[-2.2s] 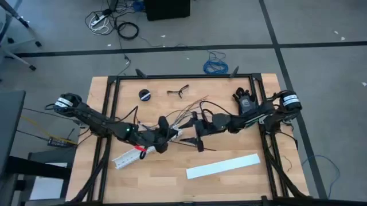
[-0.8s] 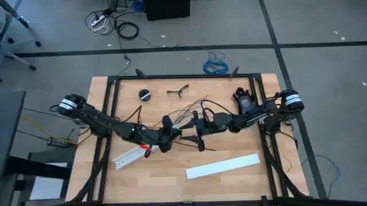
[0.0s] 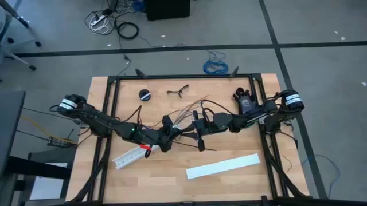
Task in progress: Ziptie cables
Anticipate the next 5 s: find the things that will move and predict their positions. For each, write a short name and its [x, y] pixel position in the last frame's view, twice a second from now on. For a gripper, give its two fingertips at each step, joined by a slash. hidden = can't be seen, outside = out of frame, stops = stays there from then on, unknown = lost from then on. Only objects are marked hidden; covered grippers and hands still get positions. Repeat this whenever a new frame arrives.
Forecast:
short black zip tie: [181, 133] [181, 133] [180, 132] [180, 132] [176, 128] [167, 122] [156, 116] [150, 113] stops
left gripper: [182, 131]/[181, 133] [181, 131]/[181, 133] [181, 133]/[181, 134] [182, 132]/[181, 134] [177, 126]/[177, 128] [168, 120]/[168, 121] [157, 115]/[157, 117] [150, 112]/[150, 113] stops
right gripper: [179, 131]/[180, 134] [179, 131]/[179, 132] [179, 129]/[179, 130] [179, 133]/[180, 137] [181, 133]/[183, 141] stops

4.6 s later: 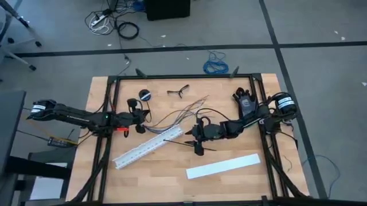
short black zip tie: [149, 112] [149, 113] [144, 109] [138, 105] [132, 101] [132, 101] [132, 101] [133, 102] [135, 104] [143, 109] [152, 113]
bundle of colored wires: [174, 119] [174, 119] [174, 119] [173, 119] [173, 118] [173, 119] [174, 119] [177, 117] [182, 115] [181, 117] [181, 119]
left gripper: [150, 110]/[150, 112] [150, 112]/[150, 113] [145, 108]/[145, 109] [140, 104]/[140, 105] [135, 100]/[135, 101] [135, 100]/[135, 101] [135, 100]/[135, 101] [135, 100]/[135, 101] [137, 102]/[137, 103] [145, 107]/[145, 109] [154, 113]/[154, 114]
right gripper: [185, 134]/[184, 142] [184, 133]/[184, 142] [170, 129]/[170, 137] [157, 124]/[156, 131] [143, 119]/[142, 126] [144, 121]/[145, 128] [146, 122]/[147, 128] [153, 117]/[154, 124] [161, 113]/[161, 120] [159, 120]/[160, 127] [157, 127]/[159, 134]

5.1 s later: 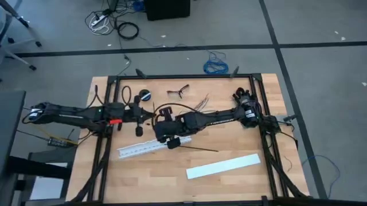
short black zip tie: [154, 114] [155, 116] [156, 115] [156, 116] [155, 116] [153, 116] [153, 116] [160, 117] [166, 116] stops
left gripper: [155, 114]/[155, 116] [156, 115]/[156, 117] [157, 113]/[157, 115] [158, 114]/[158, 116] [156, 114]/[156, 116] [154, 114]/[154, 115] [154, 115]/[154, 117] [160, 116]/[160, 117] [167, 115]/[167, 116] stops
right gripper: [157, 127]/[158, 134] [158, 122]/[160, 129] [159, 116]/[161, 124] [165, 112]/[168, 119] [170, 108]/[172, 115] [178, 102]/[179, 109] [189, 98]/[190, 104] [190, 100]/[189, 107] [178, 103]/[177, 110] [171, 106]/[170, 112] [167, 107]/[166, 113]

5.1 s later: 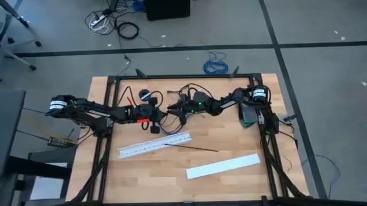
short black zip tie: [166, 115] [167, 114] [167, 114] [167, 114] [167, 114] [167, 114] [167, 114] [167, 114] [167, 114] [170, 113] [175, 106]
bundle of colored wires: [177, 121] [177, 121] [177, 120] [177, 120] [177, 120] [177, 120] [177, 120] [177, 120] [178, 120] [178, 118] [179, 110]
left gripper: [167, 113]/[167, 115] [167, 112]/[167, 114] [165, 112]/[166, 118] [160, 102]/[162, 108] [156, 97]/[158, 102] [157, 101]/[160, 105] [161, 105]/[164, 110] [162, 106]/[165, 110] [163, 107]/[165, 109] [164, 103]/[165, 105] [159, 90]/[159, 92]
right gripper: [167, 108]/[166, 112] [166, 111]/[166, 112] [166, 112]/[166, 113] [166, 112]/[166, 113] [166, 112]/[166, 113] [166, 112]/[166, 113] [166, 113]/[166, 114] [166, 113]/[166, 114] [166, 113]/[166, 114] [169, 110]/[169, 111] [175, 103]/[175, 104]

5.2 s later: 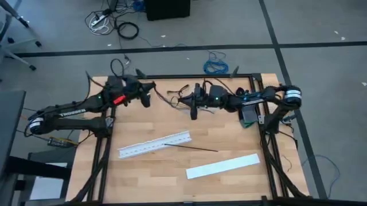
short black zip tie: [177, 102] [184, 102] [193, 97] [195, 98] [193, 103] [186, 109] [185, 110] stops
left gripper: [155, 84]/[155, 85] [157, 82]/[158, 84] [156, 80]/[156, 82] [155, 82]/[156, 84] [155, 87]/[155, 89] [150, 97]/[150, 98] [148, 95]/[150, 98] [158, 99]/[159, 105] [168, 103]/[168, 110] [181, 103]/[181, 111] [182, 103]/[182, 111]
right gripper: [178, 99]/[178, 101] [184, 98]/[184, 100] [193, 92]/[193, 94] [196, 93]/[196, 94] [194, 98]/[194, 99] [185, 104]/[185, 105] [183, 107]/[183, 108] stops

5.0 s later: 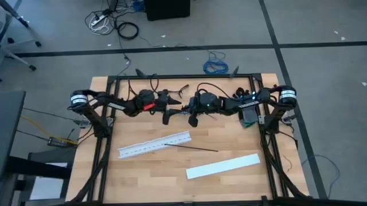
left gripper: [182, 103]/[182, 111] [183, 103]/[183, 110] [183, 103]/[183, 108] [183, 104]/[183, 106] [183, 104]/[183, 105] [183, 102]/[183, 104] [184, 102]/[184, 104] [185, 100]/[185, 102] [187, 99]/[187, 100] [187, 99]/[187, 100] [186, 95]/[186, 97]

